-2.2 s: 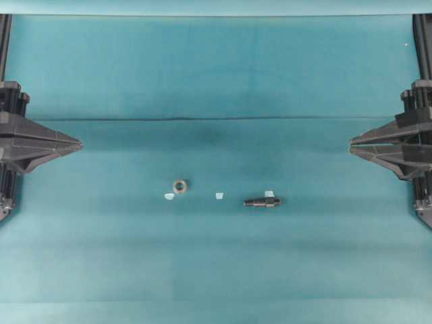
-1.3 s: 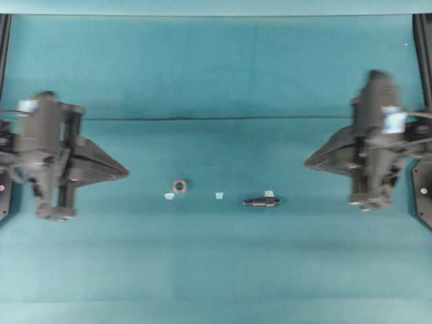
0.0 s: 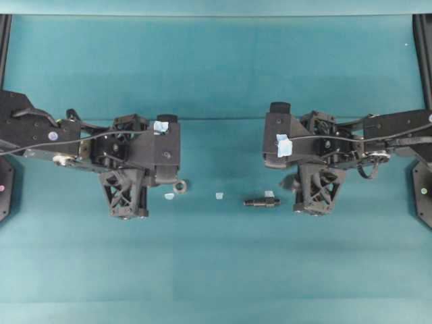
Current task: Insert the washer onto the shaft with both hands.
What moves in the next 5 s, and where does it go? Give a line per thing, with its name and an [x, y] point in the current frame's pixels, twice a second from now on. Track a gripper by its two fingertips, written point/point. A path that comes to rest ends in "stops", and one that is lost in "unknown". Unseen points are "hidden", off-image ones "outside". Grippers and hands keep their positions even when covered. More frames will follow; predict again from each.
robot's left gripper: [168, 176]/[167, 181] [173, 159]/[173, 199] [179, 163]/[180, 201] [185, 164]/[183, 201] [184, 165]/[184, 202] stops
robot's right gripper: [281, 180]/[281, 169] [274, 193]/[276, 151] [269, 202]/[269, 161] [268, 206]/[268, 165] [265, 212]/[265, 172] [267, 215]/[267, 174] [267, 216]/[266, 176] [267, 216]/[267, 177] [267, 217]/[267, 178] [267, 217]/[267, 178] [267, 206]/[267, 191]

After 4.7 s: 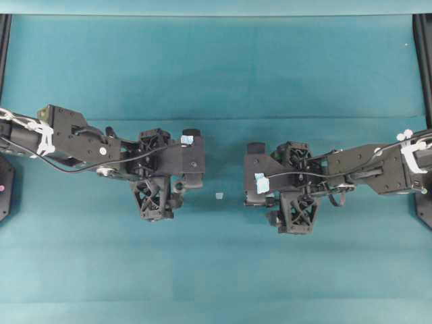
metal ring washer: [180, 186] [180, 186] [180, 186] [181, 187] [187, 191] [199, 193] [210, 192] [218, 193] [224, 196] [229, 198] [235, 199]
dark threaded shaft: [262, 202] [262, 202] [262, 202] [261, 202] [257, 201] [257, 200] [253, 199] [248, 199] [244, 199] [239, 200] [237, 200]
robot's left gripper: [184, 166]/[186, 202] [184, 177]/[185, 193] [184, 178]/[185, 192] [184, 178]/[185, 192] [192, 171]/[192, 186] [201, 184]/[201, 200] [212, 182]/[212, 198] [219, 185]/[219, 201] [225, 189]/[225, 205] [229, 190]/[230, 206] [235, 191]/[235, 207]
robot's right gripper: [267, 214]/[267, 180] [267, 203]/[266, 194] [267, 201]/[267, 196] [267, 201]/[267, 197] [261, 198]/[261, 194] [261, 202]/[261, 198] [260, 203]/[260, 199] [251, 202]/[251, 198] [243, 202]/[243, 198] stops

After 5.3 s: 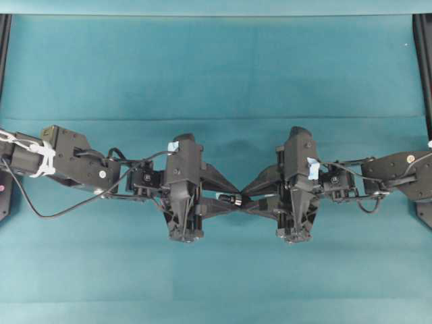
robot's left gripper: [238, 192]/[238, 208] [238, 191]/[239, 207] [234, 173]/[236, 214] [209, 175]/[210, 217] [166, 174]/[165, 216] [155, 173]/[153, 215] stops

